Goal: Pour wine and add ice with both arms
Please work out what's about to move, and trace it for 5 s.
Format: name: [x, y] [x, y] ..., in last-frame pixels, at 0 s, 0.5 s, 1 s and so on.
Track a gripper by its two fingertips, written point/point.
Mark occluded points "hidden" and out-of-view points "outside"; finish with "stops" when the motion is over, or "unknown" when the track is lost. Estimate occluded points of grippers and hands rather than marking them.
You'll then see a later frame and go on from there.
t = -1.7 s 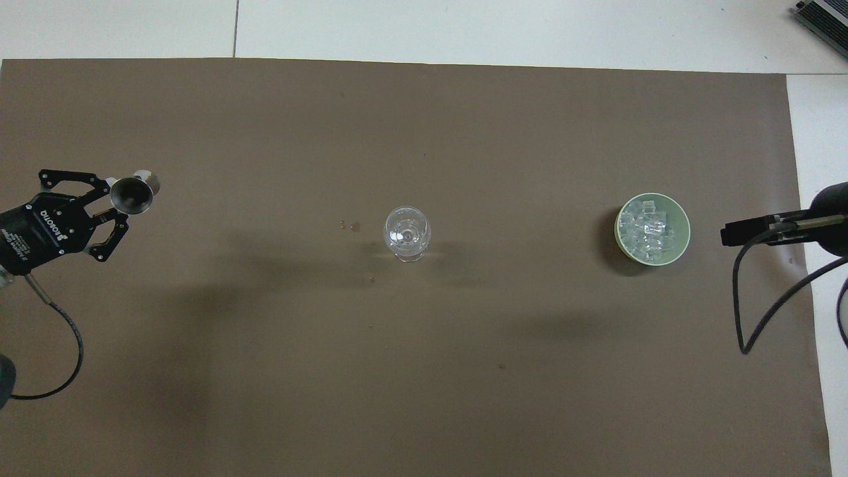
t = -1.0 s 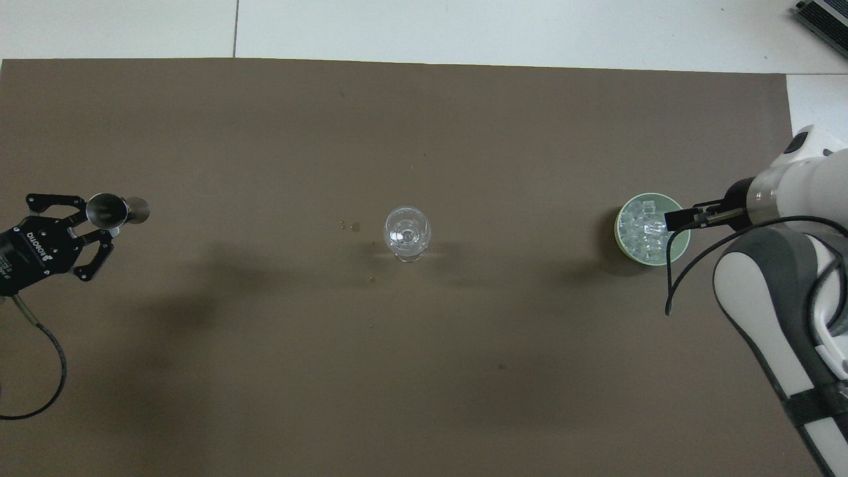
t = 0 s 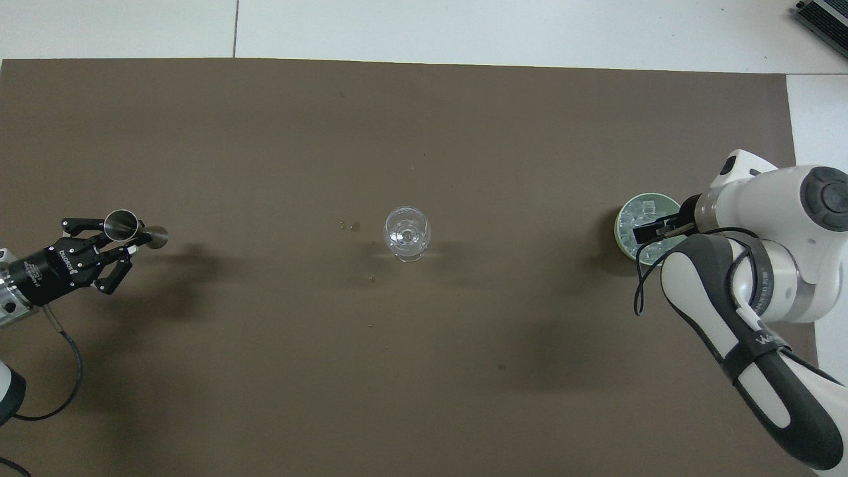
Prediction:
metal jigger: [134, 231] [139, 235] [145, 237] [149, 239] [153, 240] [156, 240] stops
clear ice cube: [641, 235] [641, 235] [641, 235] [641, 235] [645, 231] [651, 211] [623, 194] [553, 193] [461, 201] [408, 222] [397, 234]
robot's left gripper: [142, 224]/[148, 234] [146, 229]/[152, 239] [154, 231]/[160, 241] [157, 232]/[163, 242] [160, 234]/[165, 243] [161, 234]/[166, 244] [162, 234]/[168, 246] [159, 230]/[170, 251] [147, 224]/[168, 263] [145, 221]/[164, 261] [138, 217]/[158, 258]
robot's right gripper: [686, 214]/[640, 230] [675, 216]/[639, 228] [668, 216]/[637, 227] [660, 219]/[643, 225] [658, 218]/[645, 223] [668, 196]/[654, 199] [636, 180]/[621, 180] [573, 180]/[557, 179] [480, 192]/[463, 188] [432, 213]/[416, 208] [422, 215]/[406, 211]

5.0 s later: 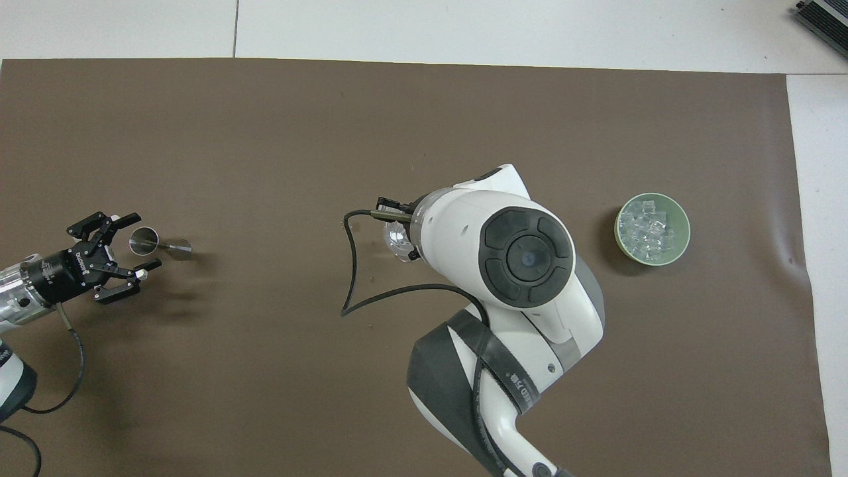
robot's left gripper: [138, 217]/[158, 258] [127, 209]/[146, 252] [103, 177]/[124, 223] [101, 144]/[126, 197] [113, 115]/[138, 179] [128, 116]/[131, 183] [152, 138]/[127, 191] [142, 169]/[89, 194] [115, 186]/[50, 193] [99, 195]/[32, 203] [99, 193]/[31, 196]
robot's right gripper: [421, 215]/[405, 211] [415, 218]/[399, 214] [425, 221]/[390, 212] [445, 214]/[389, 201] [510, 179]/[453, 163] [608, 167]/[547, 151] [700, 175]/[631, 163] [780, 196]/[706, 186] [821, 210]/[743, 203] [820, 218]/[743, 210] [820, 223]/[743, 215]

